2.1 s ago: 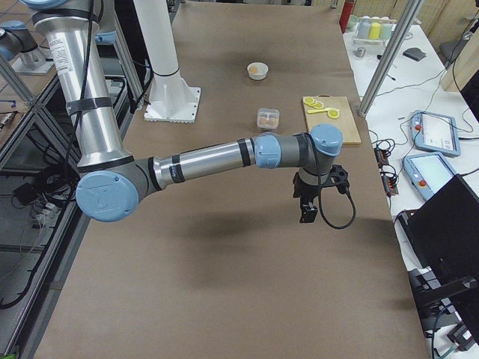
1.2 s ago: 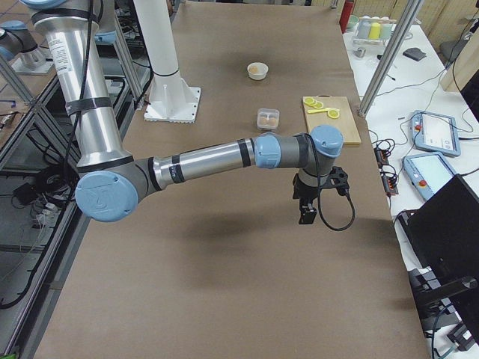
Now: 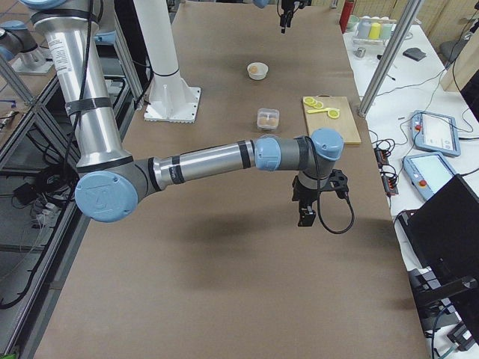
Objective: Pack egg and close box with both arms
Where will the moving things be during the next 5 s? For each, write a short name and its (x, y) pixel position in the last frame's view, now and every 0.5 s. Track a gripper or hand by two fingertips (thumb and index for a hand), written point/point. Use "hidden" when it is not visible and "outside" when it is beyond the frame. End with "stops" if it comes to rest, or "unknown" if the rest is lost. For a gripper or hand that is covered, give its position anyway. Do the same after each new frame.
robot's left gripper: (287, 30)/(282, 35) (275, 42)/(270, 48) (266, 53)/(260, 57) (261, 60)/(255, 64) (260, 62)/(254, 67) (258, 64)/(252, 68) (257, 66)/(251, 70) (254, 68)/(249, 72) stops

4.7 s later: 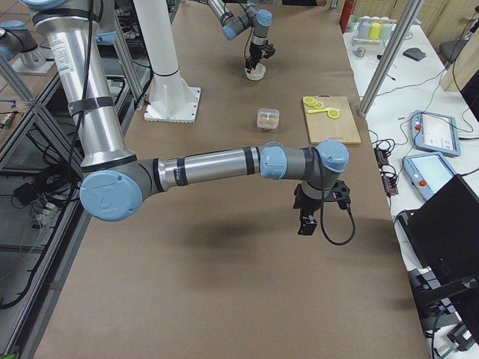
brown egg: (253, 71) (257, 68) (264, 68) (272, 69) (280, 70) (281, 78) (281, 87) (278, 94) (274, 101) (270, 107) (267, 112)
robot's left gripper: (252, 72)/(248, 75) (256, 70)/(252, 73) (264, 64)/(260, 67) (271, 64)/(267, 66) (279, 71)/(276, 73) (284, 78)/(282, 80) (282, 89)/(280, 90) (277, 98)/(274, 99) (272, 106)/(270, 107) (269, 111)/(267, 112) (269, 111)/(266, 113)

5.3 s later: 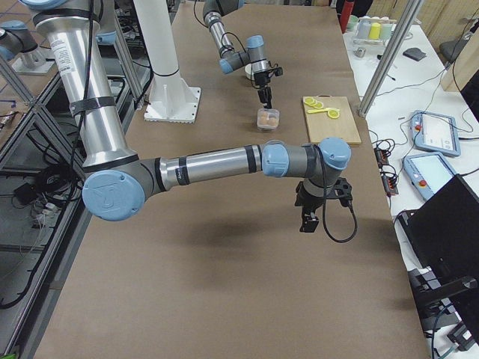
robot's left gripper: (269, 111)/(266, 113) (269, 111)/(266, 113) (277, 102)/(272, 104) (287, 78)/(283, 79) (298, 48)/(295, 48) (299, 36)/(295, 37) (298, 29)/(294, 31) (294, 30)/(289, 32) stops
robot's right gripper: (297, 207)/(302, 231) (298, 207)/(303, 231) (301, 202)/(307, 226) (301, 185)/(309, 206) (290, 156)/(298, 175) (279, 138)/(290, 154) (264, 137)/(275, 149) (248, 137)/(256, 143) (248, 130)/(255, 136) (255, 123)/(263, 128) (261, 121)/(267, 125)

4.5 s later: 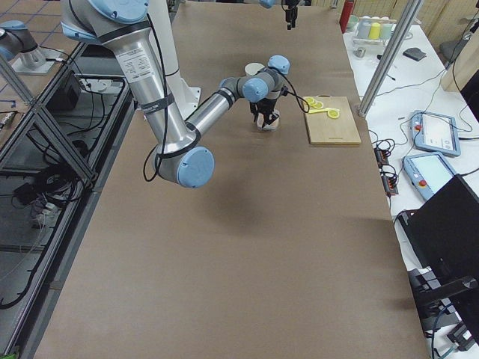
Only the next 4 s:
hand on the left: outside outside (96, 69)/(97, 75) (81, 104)/(81, 110) (65, 138)/(65, 145) (55, 164)/(54, 170) (46, 190)/(45, 196) (40, 221)/(40, 229) (37, 242)/(36, 251)
hand on the right: outside outside outside outside (117, 91)/(116, 95) (116, 115)/(114, 119) (115, 135)/(113, 140) outside outside
robot's left gripper: (293, 30)/(289, 32) (293, 30)/(289, 32) (293, 29)/(289, 31) (293, 29)/(289, 31) (293, 30)/(289, 32) (290, 25)/(286, 27) (290, 6)/(286, 10) (286, 2)/(284, 7) (285, 3)/(282, 8)
robot's right gripper: (256, 123)/(263, 128) (261, 121)/(267, 125) (262, 114)/(268, 118) (257, 112)/(263, 116) (261, 111)/(271, 118) (282, 124)/(295, 139) (300, 151)/(307, 172) (304, 173)/(312, 193) (303, 188)/(309, 210)

